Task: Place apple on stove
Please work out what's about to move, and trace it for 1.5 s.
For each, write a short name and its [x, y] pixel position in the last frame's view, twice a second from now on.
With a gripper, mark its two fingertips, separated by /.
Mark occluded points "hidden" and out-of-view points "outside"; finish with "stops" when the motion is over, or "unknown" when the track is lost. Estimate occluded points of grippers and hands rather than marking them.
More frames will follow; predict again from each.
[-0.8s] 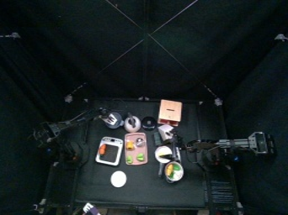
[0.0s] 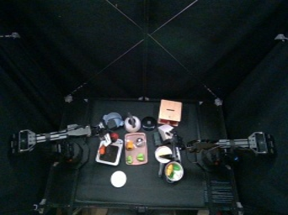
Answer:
red apple: [114, 137] [112, 148] [112, 151] [112, 151]
left gripper: [108, 144]/[116, 139] [105, 154]/[118, 146] [106, 156]/[118, 148] [107, 157]/[118, 149]

